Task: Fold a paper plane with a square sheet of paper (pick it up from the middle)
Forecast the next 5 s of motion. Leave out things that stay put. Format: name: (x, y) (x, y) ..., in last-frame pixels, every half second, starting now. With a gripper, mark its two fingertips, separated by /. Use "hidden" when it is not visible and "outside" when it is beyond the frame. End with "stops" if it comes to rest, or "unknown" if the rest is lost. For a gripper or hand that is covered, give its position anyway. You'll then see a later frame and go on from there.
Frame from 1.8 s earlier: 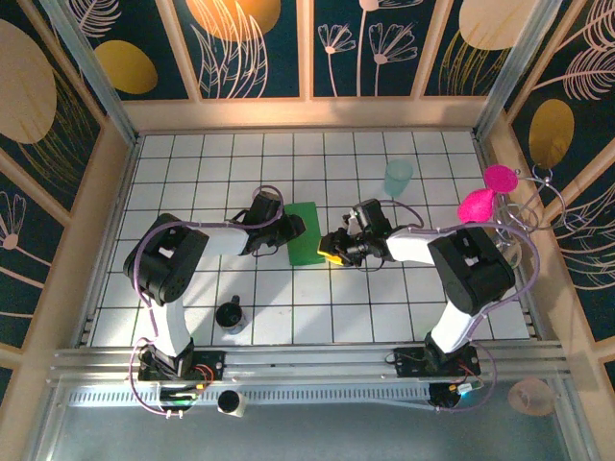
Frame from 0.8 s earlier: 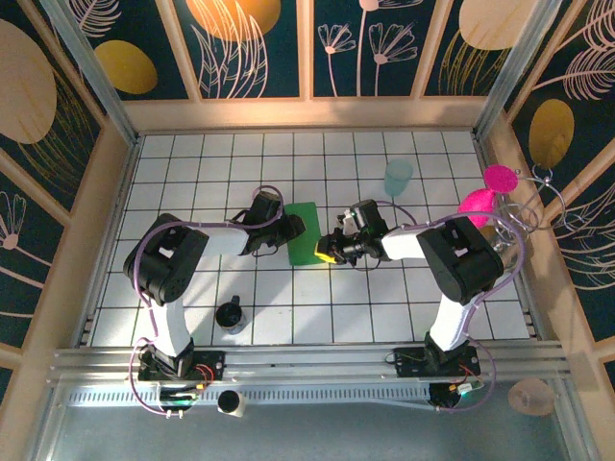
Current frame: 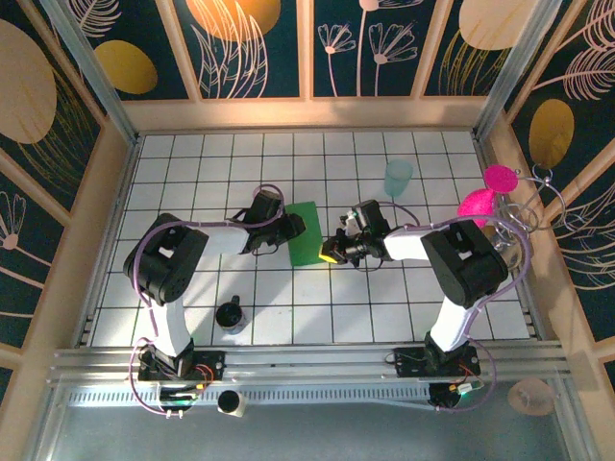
robot's right gripper: (319, 254)/(320, 254) (328, 260)/(328, 260) (327, 256)/(327, 256) (319, 253)/(320, 253) (308, 245)/(308, 245) (306, 245)/(307, 245) stops

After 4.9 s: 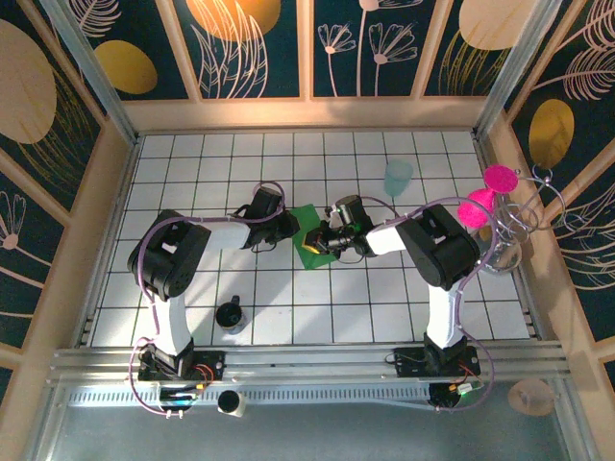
robot's left gripper: (292, 228)/(296, 226) (292, 228)/(296, 226) (292, 228)/(296, 226) (291, 227)/(295, 225) (273, 214)/(280, 210) (281, 219)/(284, 217) (298, 237)/(299, 236) (299, 238)/(299, 238) stops

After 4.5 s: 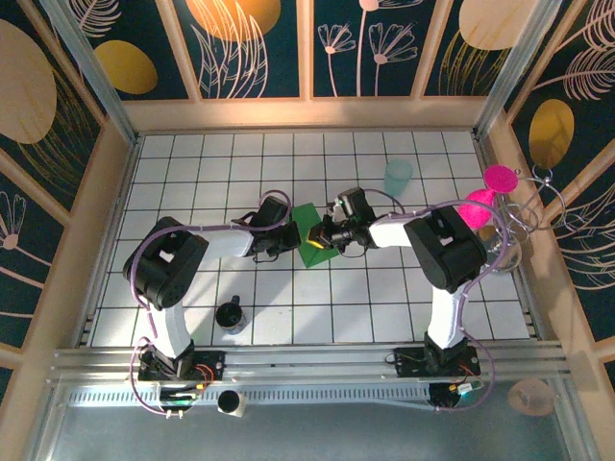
robot's left gripper: (296, 241)/(296, 241) (296, 241)/(296, 241) (300, 232)/(300, 231) (311, 255)/(311, 255) (308, 259)/(309, 259) (308, 259)/(308, 259) (307, 259)/(308, 259) (307, 259)/(308, 259) (299, 270)/(299, 270) (309, 256)/(309, 256) (306, 263)/(306, 262)

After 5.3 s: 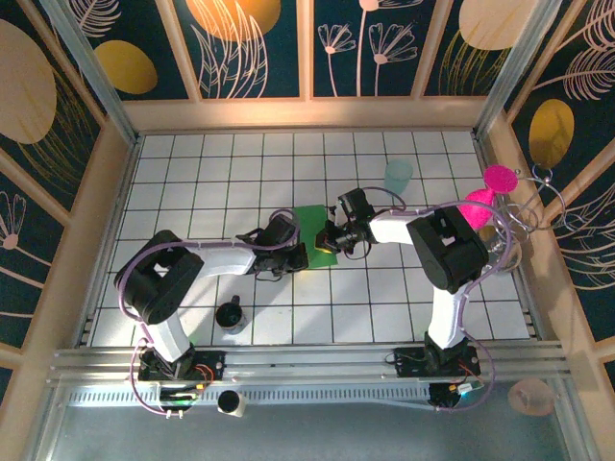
robot's left gripper: (304, 264)/(305, 264) (308, 255)/(308, 255) (305, 259)/(305, 259) (304, 259)/(305, 259) (305, 258)/(305, 258) (304, 259)/(305, 259) (304, 259)/(304, 259) (316, 239)/(317, 239) (313, 248)/(315, 248) (303, 251)/(307, 250) (301, 252)/(306, 250)
robot's right gripper: (316, 246)/(316, 247) (316, 246)/(316, 247) (317, 244)/(317, 244) (334, 223)/(334, 223) (312, 244)/(312, 244) (310, 249)/(310, 250) (328, 231)/(328, 231) (339, 225)/(340, 226) (325, 236)/(330, 239) (321, 237)/(326, 241) (318, 240)/(324, 245)

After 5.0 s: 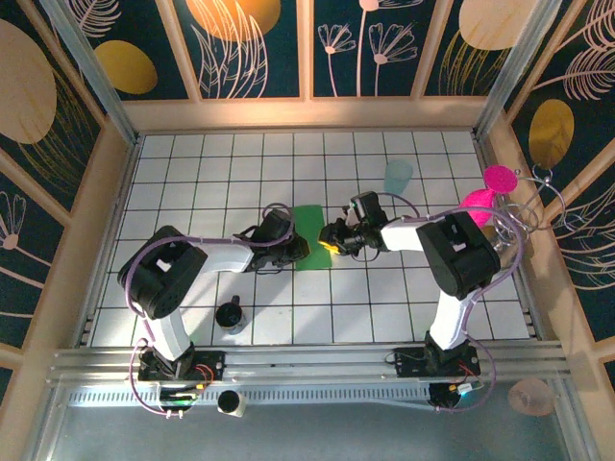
green folded paper: (309, 237) (308, 238) (307, 239) (307, 239) (307, 238) (312, 220) (307, 214) (307, 211) (309, 208) (309, 210) (303, 205)
robot's left gripper: (301, 252)/(306, 250) (301, 254)/(306, 252) (301, 254)/(306, 252) (302, 254)/(306, 252) (300, 248)/(305, 245) (284, 242)/(298, 230) (293, 233)/(303, 220) (299, 225)/(304, 217) (300, 225)/(303, 220) (302, 223)/(303, 221) (294, 222)/(295, 222)
robot's right gripper: (318, 240)/(324, 245) (316, 236)/(322, 241) (313, 233)/(319, 238) (313, 238)/(316, 241) (315, 239)/(315, 239) (319, 213)/(319, 213) (315, 204)/(315, 204) (316, 203)/(316, 203) (317, 203)/(317, 203) (320, 204)/(322, 207) (349, 202)/(357, 209)

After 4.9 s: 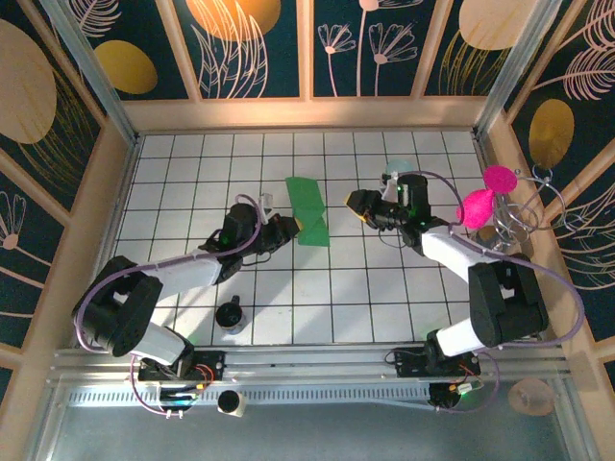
green folded paper: (308, 212) (279, 178) (301, 212) (312, 225) (312, 227) (312, 231) (315, 238) stops
robot's left gripper: (299, 225)/(300, 225) (277, 202)/(279, 202) (300, 230)/(303, 231) (308, 232)/(327, 233) (257, 234)/(286, 224) (260, 239)/(285, 226) (273, 243)/(295, 232) (281, 251)/(296, 243) (295, 253)/(305, 248) (303, 244)/(312, 241) (303, 239)/(308, 237)
robot's right gripper: (345, 200)/(352, 208) (358, 201)/(368, 208) (379, 199)/(390, 208) (376, 210)/(386, 219) (314, 230)/(322, 234) (306, 242)/(314, 243) (315, 242)/(323, 242) (319, 239)/(326, 242) (324, 235)/(331, 239) (325, 240)/(331, 243) (325, 242)/(331, 245)

